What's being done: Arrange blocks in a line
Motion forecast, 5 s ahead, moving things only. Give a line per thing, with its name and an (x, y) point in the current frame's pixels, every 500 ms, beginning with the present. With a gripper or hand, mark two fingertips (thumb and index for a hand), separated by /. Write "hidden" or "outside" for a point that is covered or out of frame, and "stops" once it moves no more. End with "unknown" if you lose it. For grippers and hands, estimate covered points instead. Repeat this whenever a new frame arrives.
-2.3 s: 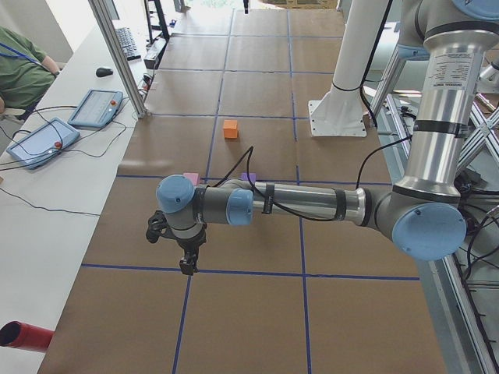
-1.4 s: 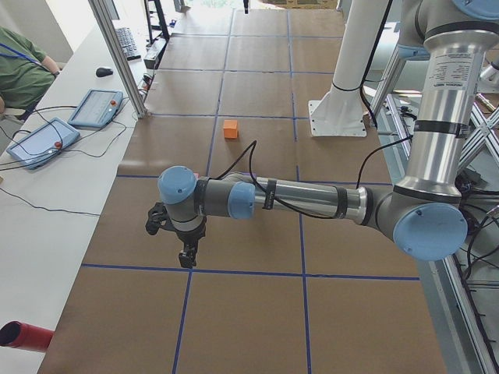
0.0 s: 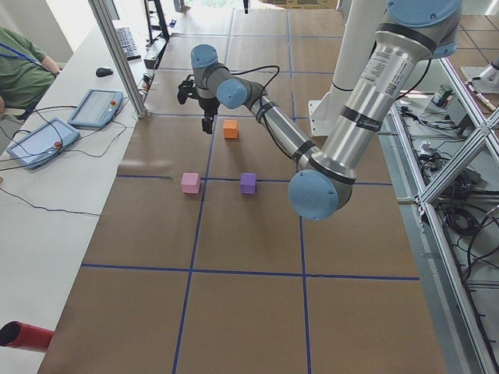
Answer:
orange cube: (231, 129) (231, 129) (231, 129) (231, 129) (231, 129) (231, 129) (229, 128) (227, 126) (232, 126) (231, 136) (222, 154)
left black gripper: (207, 133)/(210, 131) (219, 127)/(221, 124) (224, 126)/(225, 123) (225, 127)/(227, 124) (227, 130)/(228, 126) (230, 133)/(230, 127) (229, 132)/(230, 126) (229, 131)/(229, 125) (234, 132)/(234, 125) (233, 143)/(233, 136) (225, 161)/(225, 154)
human hand on the left: outside outside outside outside outside (10, 74)/(8, 79) (20, 82)/(20, 86) (33, 92)/(35, 94) (39, 96)/(42, 98) stops

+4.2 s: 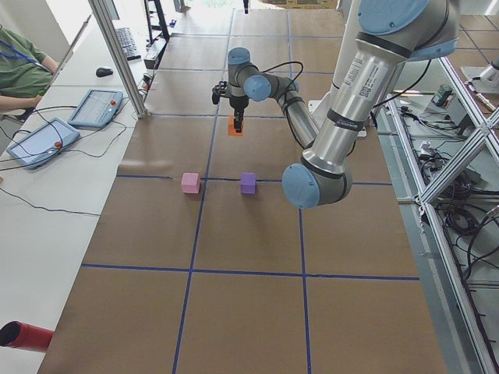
orange cube: (235, 126) (227, 144) (218, 163) (217, 171) (218, 177) (219, 184) stops
left black gripper: (238, 132)/(238, 125) (230, 151)/(230, 144) (221, 170)/(221, 163) (219, 177)/(219, 170) (219, 183)/(218, 176) (218, 188)/(218, 181) (207, 183)/(208, 178) (193, 176)/(196, 172) (180, 206)/(184, 202) (174, 237)/(178, 232) (185, 255)/(189, 251)
human hand on the left: (41, 96)/(43, 99) (41, 96)/(43, 99) (41, 96)/(43, 99) (40, 96)/(43, 99) (40, 96)/(42, 99) (40, 97)/(42, 100) (37, 100)/(39, 103) (35, 104)/(36, 107) stops

